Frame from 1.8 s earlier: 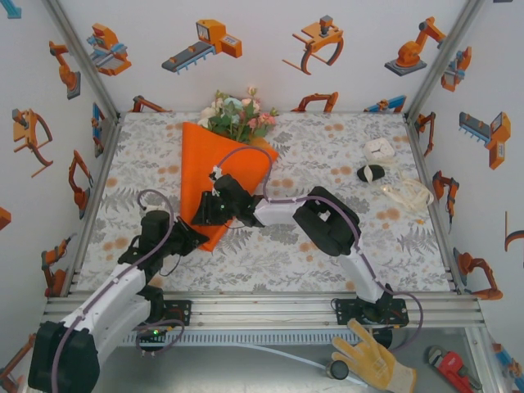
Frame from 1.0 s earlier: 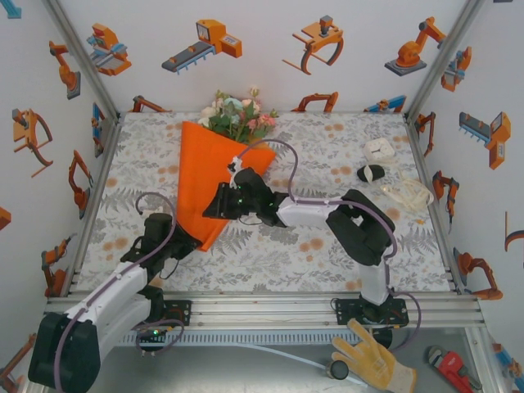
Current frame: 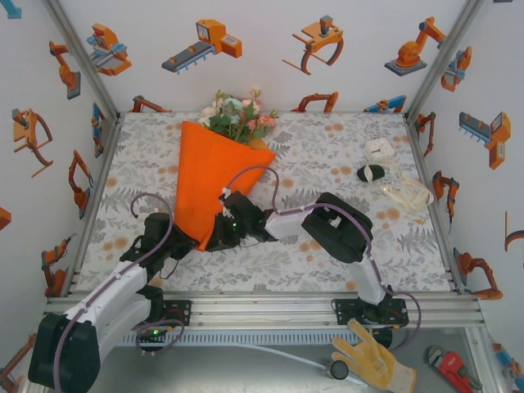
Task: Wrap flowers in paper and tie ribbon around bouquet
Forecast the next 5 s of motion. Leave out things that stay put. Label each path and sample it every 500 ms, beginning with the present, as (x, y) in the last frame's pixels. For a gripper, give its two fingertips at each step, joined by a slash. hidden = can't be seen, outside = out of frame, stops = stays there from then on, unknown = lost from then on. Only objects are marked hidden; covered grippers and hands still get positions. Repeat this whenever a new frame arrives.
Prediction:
robot's left gripper: (186, 233)/(187, 233) (185, 234)/(186, 233) (181, 235)/(185, 230) (186, 235)/(186, 234) (182, 234)/(182, 234) (181, 234)/(181, 234) (181, 235)/(181, 235) (180, 237)/(180, 237) (179, 238)/(179, 238) (173, 233)/(182, 224) (160, 222)/(170, 211)
robot's right gripper: (207, 236)/(210, 237) (200, 225)/(200, 225) (206, 231)/(206, 231) (206, 231)/(206, 231) (206, 236)/(206, 236) (216, 219)/(216, 219) (232, 200)/(232, 200) (261, 173)/(261, 173) (284, 154)/(284, 154) (288, 136)/(289, 137) (279, 150)/(281, 152)

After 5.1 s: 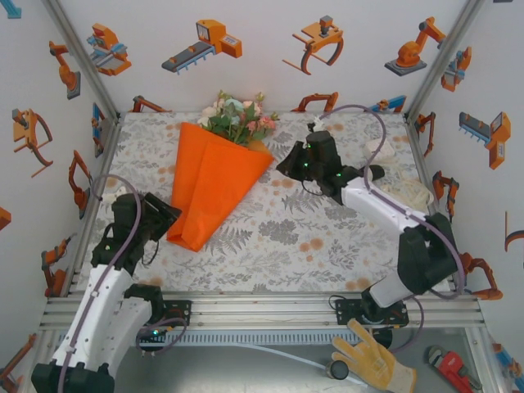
cream ribbon: (404, 189) (404, 189) (404, 189) (373, 194) (341, 199) (319, 204) (309, 209) (300, 214) (279, 231) (261, 248) (262, 245)
robot's left gripper: (154, 213)/(164, 201) (203, 168)/(218, 164) (221, 175)/(240, 177) (290, 173)/(306, 190) (314, 149)/(325, 166) (292, 144)/(292, 144) (258, 145)/(258, 145) (238, 144)/(238, 144) (92, 172)/(92, 172) (95, 238)/(95, 238) (98, 234)/(98, 234)
robot's right gripper: (285, 155)/(289, 157) (366, 130)/(382, 140) (372, 156)/(373, 156) (356, 109)/(356, 109) (304, 127)/(304, 127) (340, 144)/(359, 154) (329, 201)/(342, 207) (321, 204)/(321, 204) (423, 181)/(423, 181) (396, 228)/(396, 228) (405, 227)/(405, 227)

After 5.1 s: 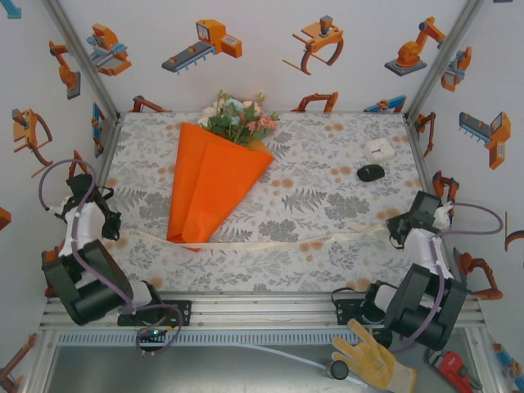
orange wrapping paper: (210, 182) (210, 182) (210, 182) (210, 182) (210, 182) (210, 182) (210, 181) (209, 180) (211, 180) (222, 181) (232, 180)
robot's left gripper: (100, 228)/(100, 228) (99, 233)/(100, 231) (99, 244)/(109, 224) (123, 179)/(144, 158) (169, 164)/(193, 160) (174, 168)/(193, 160) (180, 173)/(192, 164) (161, 174)/(182, 162) (180, 179)/(191, 171) (197, 175)/(200, 172) (209, 177)/(211, 175)
robot's right gripper: (403, 225)/(403, 225) (407, 221)/(407, 221) (397, 203)/(411, 228) (349, 164)/(365, 179) (234, 183)/(253, 189) (228, 182)/(242, 190) (227, 174)/(238, 181) (234, 174)/(251, 184) (231, 173)/(242, 181) (246, 176)/(251, 179) (257, 165)/(260, 167)

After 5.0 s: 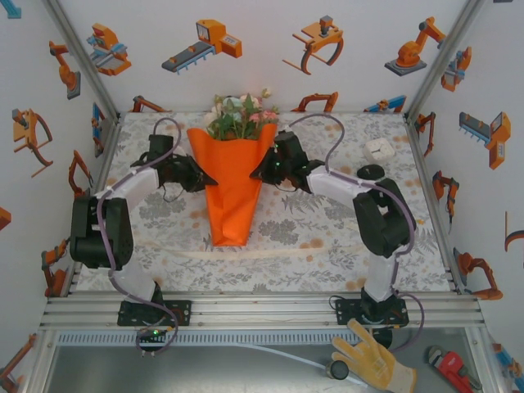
orange wrapping paper: (232, 180) (246, 212) (246, 213) (246, 214) (245, 215) (242, 215) (242, 215) (243, 214) (248, 215) (255, 218) (260, 219)
bunch of artificial flowers: (238, 126) (247, 151) stops
cream ribbon: (262, 253) (262, 253) (262, 253) (262, 253) (262, 253) (262, 253) (262, 253) (262, 253) (258, 253) (252, 253) (249, 253)
robot's left gripper: (209, 176)/(210, 174) (217, 206)/(220, 204) (215, 210)/(220, 205) (191, 205)/(212, 192) (216, 228)/(227, 226) (216, 238)/(231, 233) (179, 173)/(190, 165) (192, 171)/(199, 166) (182, 156)/(191, 148) (208, 208)/(219, 206) (224, 247)/(235, 246)
robot's right gripper: (257, 165)/(260, 166) (279, 205)/(281, 206) (276, 205)/(282, 208) (275, 198)/(295, 206) (262, 223)/(272, 224) (242, 239)/(252, 240) (210, 224)/(220, 223) (209, 252)/(218, 250) (212, 260)/(222, 258) (275, 201)/(295, 204) (316, 236)/(328, 246)

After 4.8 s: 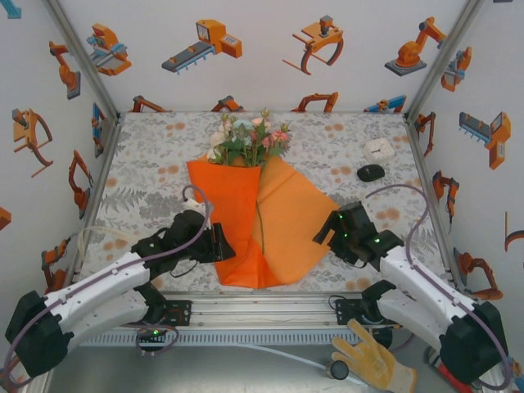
orange wrapping paper: (260, 219) (261, 219) (260, 216) (253, 210) (242, 211) (239, 210) (238, 209) stops
robot's left gripper: (220, 240)/(230, 238) (225, 252)/(235, 250) (226, 250)/(237, 249) (228, 251)/(239, 249) (233, 250)/(243, 250) (218, 247)/(231, 248) (251, 235)/(262, 240) (242, 248)/(251, 250) (239, 248)/(248, 250) (236, 248)/(245, 250) (233, 249)/(243, 251)
robot's right gripper: (324, 231)/(342, 243) (313, 233)/(319, 239) (303, 233)/(312, 242) (292, 214)/(292, 214) (236, 211)/(236, 211) (232, 223)/(233, 223) (231, 212)/(233, 212) (233, 199)/(242, 202) (254, 202)/(261, 204) (274, 164)/(280, 168) (273, 160)/(279, 163)

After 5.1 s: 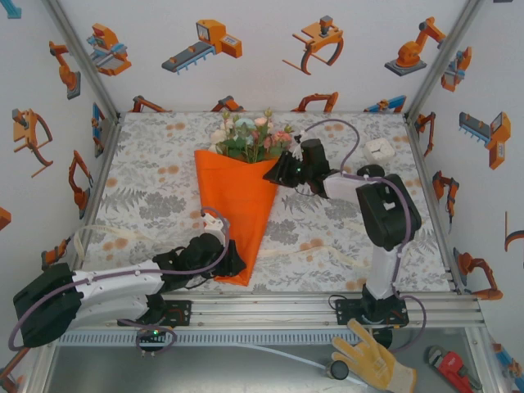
cream ribbon: (242, 253) (242, 253) (242, 253) (242, 253) (242, 253) (250, 251) (265, 242) (266, 238) stops
robot's left gripper: (233, 249)/(243, 251) (234, 248)/(244, 250) (219, 237)/(234, 238) (168, 216)/(182, 208) (126, 251)/(135, 228) (125, 256)/(134, 228) (132, 229)/(133, 228) (126, 207)/(126, 207) (110, 228)/(121, 210) (105, 245)/(117, 225) (109, 227)/(109, 227)
robot's right gripper: (270, 167)/(276, 170) (280, 160)/(286, 163) (302, 148)/(310, 152) (351, 200)/(361, 208) (368, 244)/(384, 266) (369, 236)/(369, 236) (372, 192)/(372, 192) (371, 173)/(371, 173) (360, 166)/(360, 166) (356, 169)/(356, 169) (357, 169)/(357, 169)

